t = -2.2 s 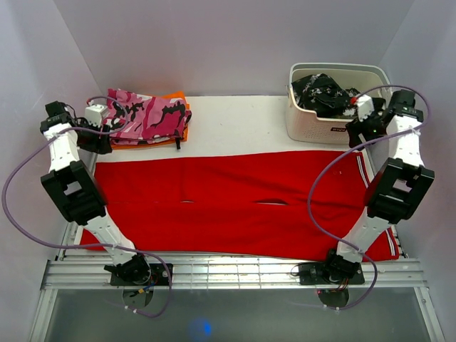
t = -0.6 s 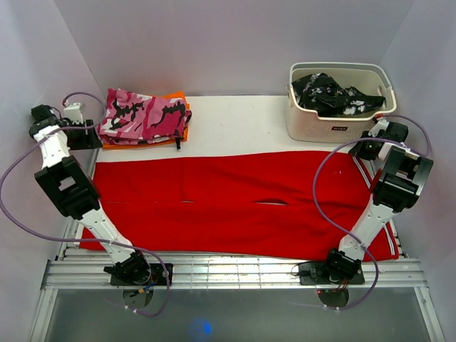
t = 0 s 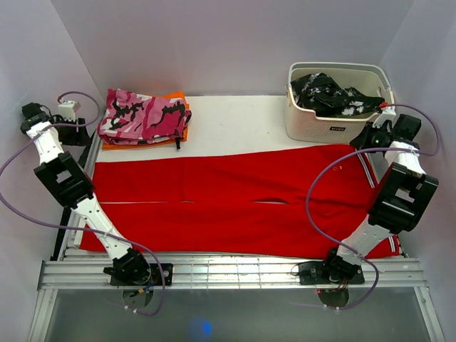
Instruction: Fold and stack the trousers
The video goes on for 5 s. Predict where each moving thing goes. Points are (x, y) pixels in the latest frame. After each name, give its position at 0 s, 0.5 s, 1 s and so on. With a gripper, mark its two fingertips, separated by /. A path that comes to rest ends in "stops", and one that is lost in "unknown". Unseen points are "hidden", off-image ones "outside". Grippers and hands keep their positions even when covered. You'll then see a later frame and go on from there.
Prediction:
red trousers: (239, 203) (239, 203) (239, 203) (239, 203) (239, 202) (246, 201) (255, 204) stops
robot's left gripper: (80, 141)/(92, 142) (102, 158)/(107, 163) (107, 162)/(111, 166) (109, 164)/(109, 164) (100, 154)/(100, 154) (98, 156)/(98, 156) (84, 189)/(84, 189) (102, 151)/(116, 159) (108, 151)/(121, 150) (114, 147)/(124, 147) (122, 149)/(130, 150)
robot's right gripper: (352, 143)/(353, 143) (351, 145)/(352, 145) (351, 145)/(351, 145) (351, 144)/(351, 144) (356, 143)/(357, 143) (364, 142)/(365, 142) (385, 174)/(386, 173) (375, 177)/(376, 177) stops

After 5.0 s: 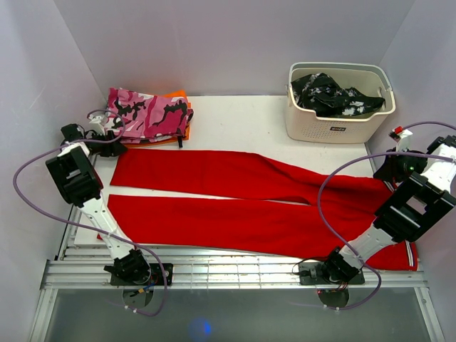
red trousers: (258, 206) (258, 206) (247, 204) (248, 212) (253, 224) (244, 211) (229, 191) (228, 187) (240, 204) (243, 210) (246, 211)
robot's left gripper: (120, 149)/(128, 149) (132, 152)/(132, 152) (101, 146)/(101, 146) (99, 211)/(99, 211) (108, 227)/(108, 227) (95, 196)/(95, 196) (87, 141)/(87, 141) (91, 137)/(91, 137) (99, 197)/(99, 197) (82, 188)/(97, 197) (85, 196)/(99, 195)
robot's right gripper: (374, 175)/(375, 175) (374, 175)/(375, 174) (385, 166)/(386, 165) (399, 216)/(399, 215) (375, 234)/(376, 233) (359, 200)/(360, 199) (361, 182)/(362, 181) (369, 184)/(370, 183) (368, 214)/(369, 214) (372, 218)/(383, 200) (340, 198)/(345, 185)

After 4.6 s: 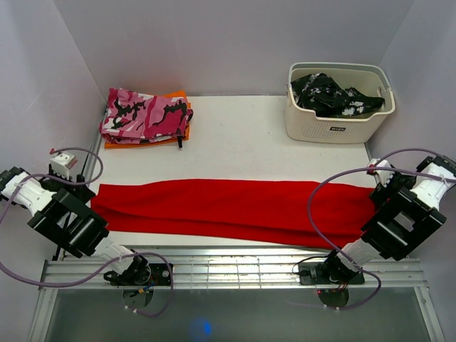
red trousers: (244, 211) (247, 211) (247, 211) (247, 211) (239, 202) (235, 198) (235, 198) (235, 198) (235, 198) (236, 199) (239, 202)
robot's left gripper: (78, 185)/(95, 193) (87, 199)/(100, 197) (104, 191)/(120, 198) (148, 202)/(157, 208) (128, 179)/(139, 183) (176, 159)/(186, 178) (219, 193)/(220, 211) (220, 195)/(221, 212) (219, 204)/(219, 204) (223, 195)/(223, 195) (220, 216)/(220, 216)
robot's right gripper: (375, 211)/(387, 192) (337, 202)/(341, 190) (341, 220)/(344, 207) (334, 222)/(338, 209) (309, 201)/(313, 190) (359, 183)/(373, 178) (362, 206)/(374, 206) (354, 215)/(364, 217) (361, 213)/(361, 213) (370, 194)/(370, 194) (366, 224)/(366, 224)

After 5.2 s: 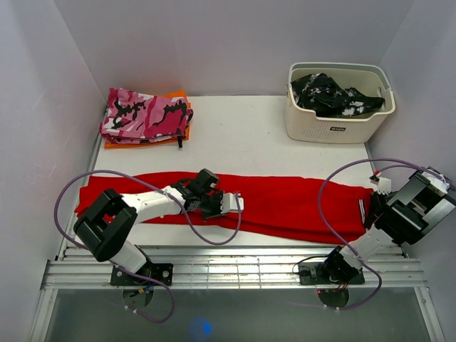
red trousers: (237, 204) (235, 203) (235, 202) (229, 200) (226, 196) (240, 196) (244, 196) stops
robot's left gripper: (221, 216)/(221, 216) (207, 204)/(208, 209) (241, 170)/(243, 188) (260, 201)/(261, 212) (225, 174)/(231, 185) (147, 150)/(161, 158) (109, 166)/(125, 166) (95, 176)/(108, 171) (83, 190)/(96, 182) (94, 209)/(104, 201) (95, 206)/(103, 199)
robot's right gripper: (365, 226)/(365, 226) (360, 215)/(372, 215) (365, 205)/(374, 207) (353, 211)/(359, 214) (344, 192)/(344, 192) (377, 202)/(379, 202) (322, 171)/(331, 161) (234, 198)/(235, 186) (219, 206)/(220, 195) (223, 197)/(223, 197) (224, 194)/(224, 194)

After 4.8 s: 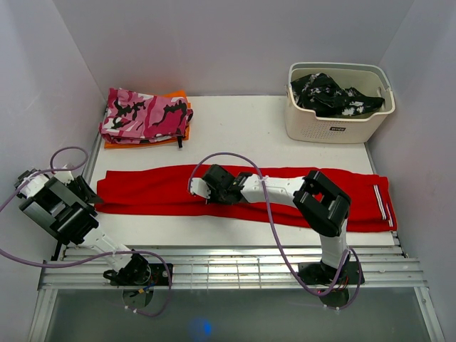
robot's left gripper: (95, 207)/(103, 201) (94, 207)/(102, 200) (97, 209)/(102, 205) (96, 202)/(96, 202) (95, 198)/(103, 192) (98, 197)/(106, 192) (107, 193)/(107, 193) (106, 191)/(106, 191) (106, 192)/(106, 192) (104, 192)/(104, 192) (101, 194)/(105, 192)
robot's right gripper: (223, 196)/(223, 196) (224, 192)/(224, 192) (225, 189)/(225, 189) (225, 189)/(225, 189) (223, 194)/(223, 194) (224, 200)/(224, 200) (225, 200)/(225, 200) (225, 203)/(225, 203) (226, 223)/(226, 222) (270, 203)/(274, 193) (312, 225)/(314, 217)

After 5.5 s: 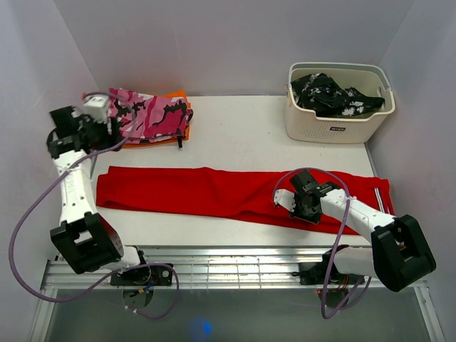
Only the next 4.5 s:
red trousers: (249, 197) (248, 197) (247, 196) (247, 198) (234, 190) (232, 189) stops
robot's left gripper: (110, 138)/(126, 140) (198, 184)/(198, 184) (196, 186)/(196, 186) (192, 185)/(192, 185) (165, 177)/(165, 176) (225, 168)/(229, 169) (227, 180)/(232, 181) (227, 180)/(231, 180) (225, 179)/(228, 179) (219, 181)/(222, 181)
robot's right gripper: (311, 218)/(311, 218) (311, 211)/(311, 211) (315, 220)/(315, 220) (314, 231)/(314, 231) (293, 211)/(295, 199) (343, 205)/(350, 191) (356, 214)/(362, 199) (365, 205)/(365, 205) (369, 206)/(369, 206) (364, 215)/(368, 196)

